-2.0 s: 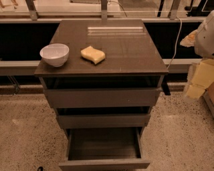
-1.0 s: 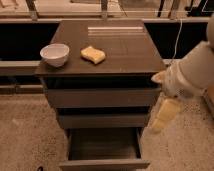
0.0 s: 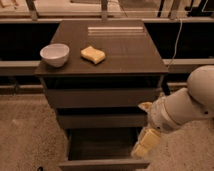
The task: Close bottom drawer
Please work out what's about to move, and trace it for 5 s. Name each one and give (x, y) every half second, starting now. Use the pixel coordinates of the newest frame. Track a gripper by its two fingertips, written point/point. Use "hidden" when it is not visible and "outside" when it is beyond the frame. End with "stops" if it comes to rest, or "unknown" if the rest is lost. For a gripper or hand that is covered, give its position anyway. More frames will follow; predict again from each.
robot gripper with yellow fingers: (139, 106)/(133, 156) (130, 131)/(129, 167) (127, 144)/(126, 170) (123, 148)/(123, 170) (115, 148)/(115, 170) (111, 154)/(110, 170) (108, 158)/(107, 170) (106, 160)/(105, 170) (103, 167)/(102, 170) (101, 170)/(101, 170) (100, 170)/(100, 170)

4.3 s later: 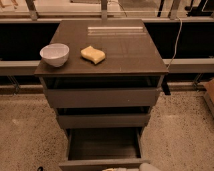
gray drawer: (104, 150) (104, 150) (104, 150) (104, 150) (104, 150) (104, 147) (104, 144) (104, 140) (104, 138) (104, 135) (104, 134)
robot gripper with yellow fingers: (102, 170)/(101, 170) (101, 170)/(101, 170) (100, 170)/(100, 170) (99, 170)/(99, 170) (99, 169)/(99, 170) (98, 165)/(98, 167) (96, 159)/(96, 161) (94, 155)/(94, 157) (94, 150)/(94, 152) (94, 145)/(94, 147) (94, 143)/(94, 145)

